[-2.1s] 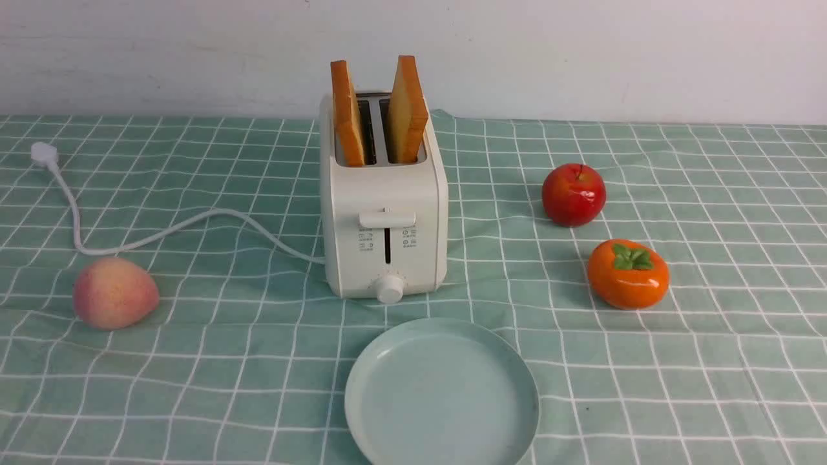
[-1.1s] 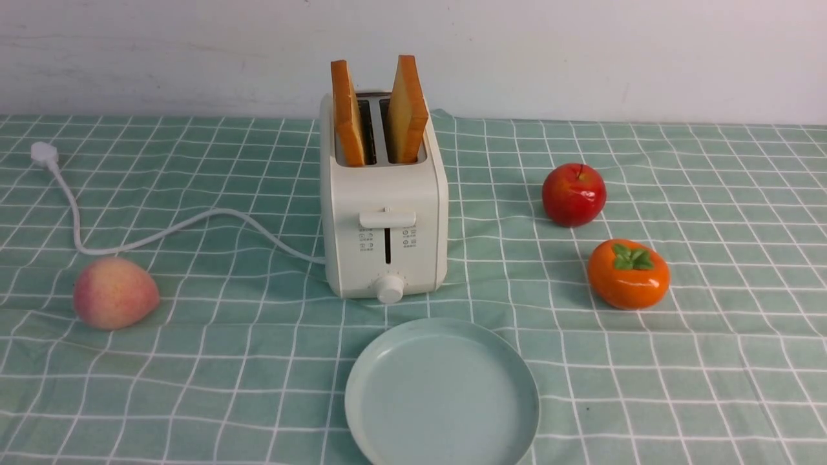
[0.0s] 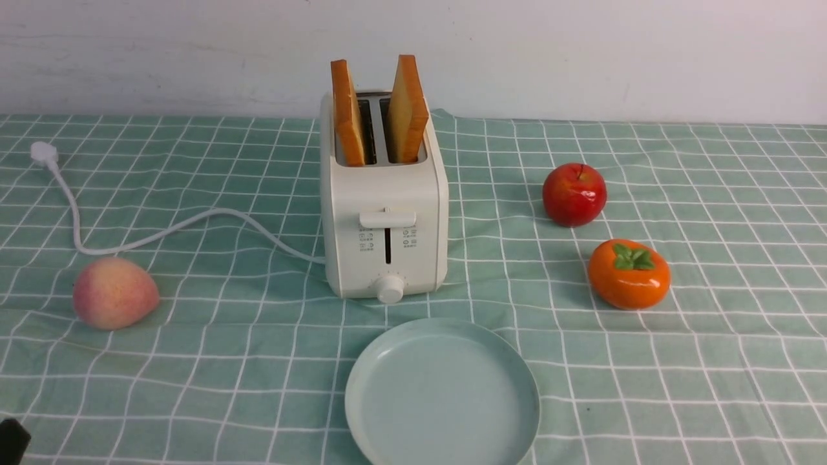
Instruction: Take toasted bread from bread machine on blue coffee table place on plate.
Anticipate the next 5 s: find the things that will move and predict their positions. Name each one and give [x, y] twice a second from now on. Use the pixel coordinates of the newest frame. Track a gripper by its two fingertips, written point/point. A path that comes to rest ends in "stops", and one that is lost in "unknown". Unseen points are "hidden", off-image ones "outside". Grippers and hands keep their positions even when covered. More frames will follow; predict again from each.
toasted bread slice: [408, 120] [408, 120] [408, 120] [408, 120] [407, 112] [464, 79] [493, 181] [408, 381] [426, 391] [442, 403] [442, 403]
robot's left gripper: outside/[13, 443] outside [12, 246]/[37, 239] [155, 365]/[176, 353] [172, 379]/[195, 365] [172, 378]/[195, 363] [171, 376]/[196, 361] [172, 379]/[201, 360] [210, 223]/[237, 207] [282, 71]/[329, 51] [323, 138]/[377, 131]
robot's right gripper: outside outside outside [463, 110]/[496, 114] [393, 113]/[431, 112] outside [563, 159]/[573, 158] [426, 351]/[438, 353] [495, 279]/[543, 281] [611, 222]/[652, 208] [670, 341]/[708, 310]

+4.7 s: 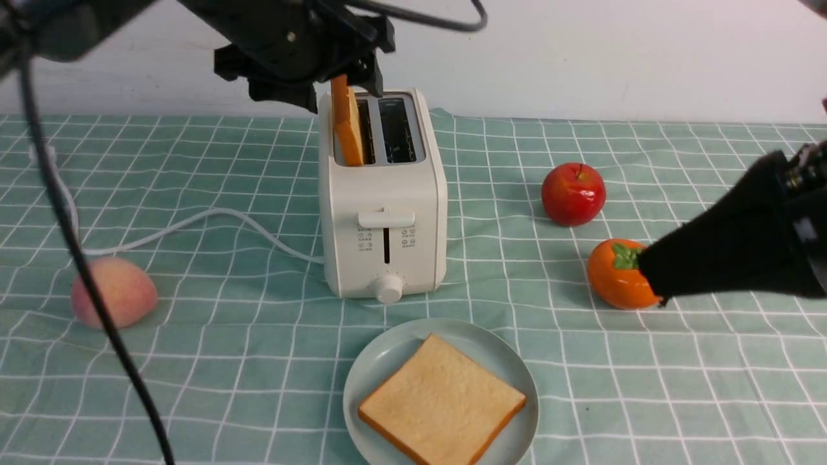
toasted bread slice: [348, 123] [348, 123] [397, 225] [447, 327] [453, 383] [443, 393] stops
robot's left gripper: [316, 97]/[376, 87] [335, 118]/[364, 114] outside [427, 309]/[431, 307] [389, 355]/[437, 338] [297, 339]/[348, 341] outside outside outside outside outside
robot's right gripper: [647, 271]/[687, 248] [675, 346]/[712, 314] [676, 347]/[711, 316] [680, 343]/[708, 319] [685, 339]/[705, 322] [803, 323]/[804, 323] outside outside stops

